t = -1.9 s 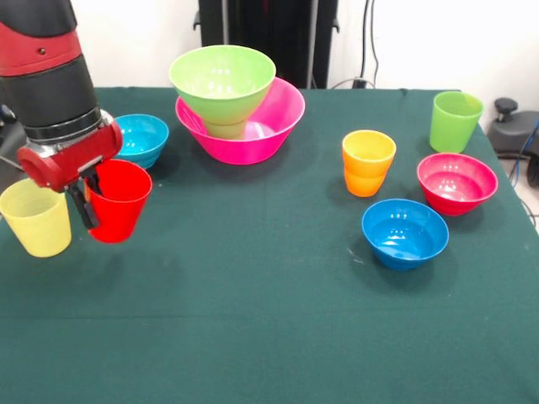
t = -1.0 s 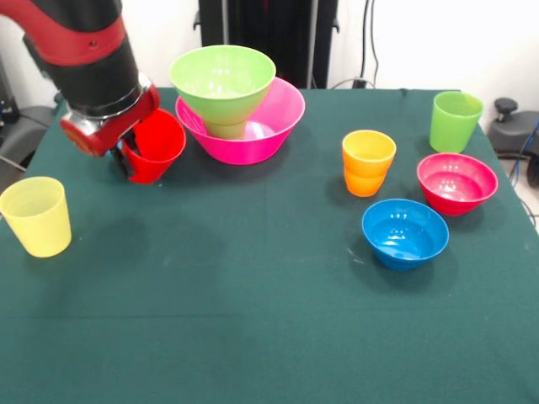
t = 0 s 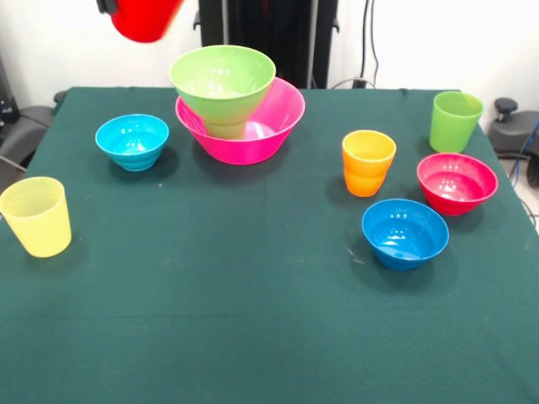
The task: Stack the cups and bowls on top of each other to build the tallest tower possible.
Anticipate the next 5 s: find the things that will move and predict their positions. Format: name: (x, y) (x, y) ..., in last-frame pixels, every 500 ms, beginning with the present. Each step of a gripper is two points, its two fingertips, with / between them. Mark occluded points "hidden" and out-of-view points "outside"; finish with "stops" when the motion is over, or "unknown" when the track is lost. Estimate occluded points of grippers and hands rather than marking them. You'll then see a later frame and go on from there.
red cup: (150, 3) (150, 0) (169, 0) (203, 3) (214, 6) (215, 13) (213, 24) (213, 35) (219, 43) (235, 44) (236, 46)
robot gripper: (108, 13)/(125, 0) outside outside (173, 15)/(189, 0) (177, 19)/(193, 0) (178, 25)/(192, 1) (176, 39)/(191, 13) (176, 54)/(191, 28) (184, 65)/(198, 40) (200, 67)/(215, 41) (202, 69)/(217, 43)

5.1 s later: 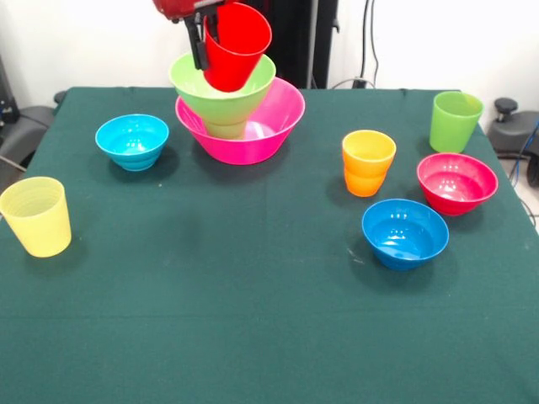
red cup: (236, 46) (223, 69) (216, 73) (205, 41) (186, 11) (184, 6) (180, 11) (195, 14) (213, 19) (208, 24) (196, 32)
robot gripper: (202, 69)/(216, 44) (192, 92)/(205, 72) (185, 94)/(200, 84) (173, 62)/(187, 45) (152, 22)/(167, 3) (151, 15)/(166, 0) (149, 22)/(163, 6) (165, 26)/(179, 9) (183, 32)/(196, 14) (179, 36)/(191, 18) (168, 47)/(180, 28)

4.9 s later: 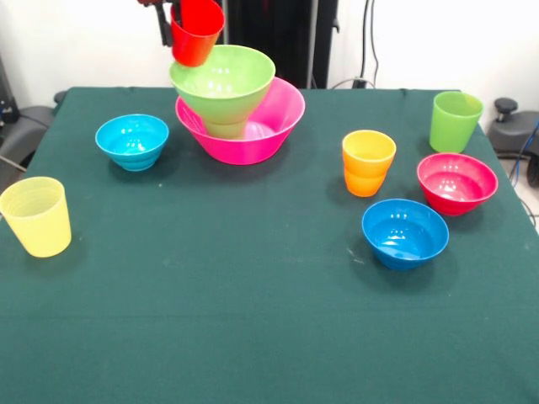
red cup: (196, 31) (197, 34) (216, 36) (233, 38) (241, 40) (239, 45) (238, 49) (235, 48) (233, 47) (226, 47) (215, 56)
large green bowl: (222, 83) (217, 82) (220, 83) (222, 83) (222, 83) (222, 83) (224, 80) (224, 79) (225, 79) (222, 78) (216, 72)
robot gripper: (168, 46)/(180, 28) (169, 49)/(181, 31) (189, 51)/(201, 31) (207, 54)/(219, 31) (216, 57)/(227, 33) (214, 61)/(226, 37) (214, 65)/(225, 43) (211, 63)/(223, 42) (209, 63)/(221, 41) (201, 62)/(215, 42) (189, 57)/(222, 50)

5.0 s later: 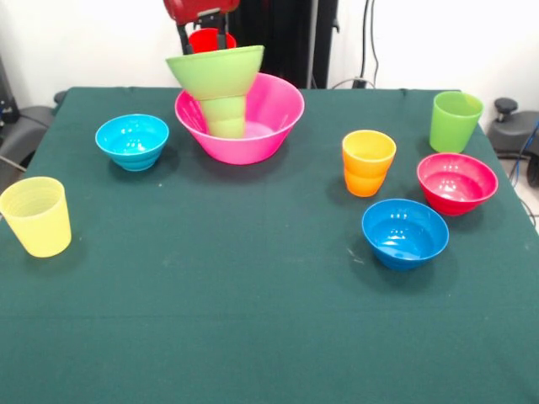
red cup: (215, 56) (219, 56) (216, 56) (207, 59) (226, 58) (246, 57) (221, 59) (240, 58) (227, 59) (227, 59) (239, 59)
large green bowl: (216, 72) (216, 72) (216, 72) (212, 74) (229, 71) (247, 69) (218, 74) (240, 69) (225, 72) (226, 72) (239, 69)
ribbed light green cup: (225, 117) (224, 117) (224, 117) (225, 118) (236, 116) (246, 114) (229, 118) (243, 114) (234, 116) (234, 116) (242, 115)
robot gripper: (189, 57)/(222, 50) (186, 57)/(220, 51) (195, 56)/(227, 47) (206, 59)/(239, 47) (206, 62)/(239, 49) (206, 61)/(239, 47) outside outside outside outside outside

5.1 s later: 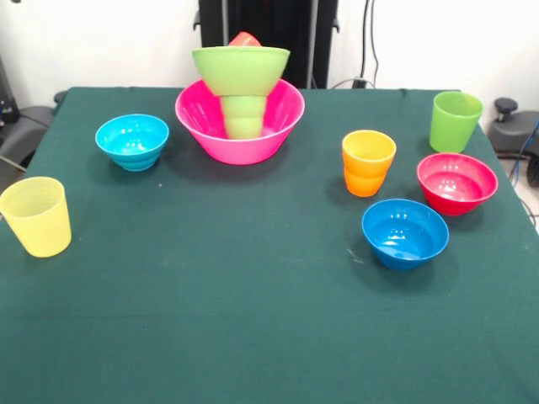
red cup: (242, 59) (221, 60) (235, 60) (230, 60) (237, 61) (228, 61) (232, 61) (232, 62) (233, 62) (240, 62) (230, 63)
large green bowl: (242, 69) (217, 73) (234, 71) (228, 71) (236, 71) (226, 73) (230, 72) (230, 72) (232, 72) (239, 72) (228, 74)
ribbed light green cup: (243, 114) (230, 117) (240, 115) (236, 115) (241, 115) (234, 116) (237, 115) (237, 116) (238, 116) (242, 115) (235, 117)
robot gripper: outside (0, 24)/(19, 15) outside outside (0, 14)/(31, 6) (0, 38)/(46, 29) (18, 52)/(73, 43) (61, 43)/(114, 35) (102, 35)/(150, 28) (137, 40)/(181, 33) (153, 45)/(194, 40)

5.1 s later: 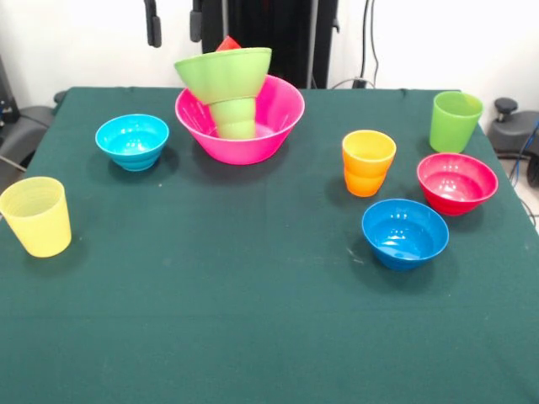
red cup: (227, 63) (243, 64) (234, 64) (243, 65) (233, 65) (239, 66) stops
large green bowl: (225, 74) (242, 72) (232, 73) (243, 72) (230, 74) (237, 74) (231, 75) (239, 74) (234, 74) stops
ribbed light green cup: (233, 117) (244, 115) (238, 116) (244, 116) (236, 117) stops
robot gripper: (155, 46)/(196, 41) (154, 49)/(195, 45) (161, 55)/(201, 50) (196, 60)/(234, 53) (235, 43)/(274, 37) (245, 41)/(288, 36) (259, 69)/(302, 67) (285, 83)/(326, 81) (299, 89)/(336, 87) (304, 91)/(341, 89) (310, 90)/(346, 88)

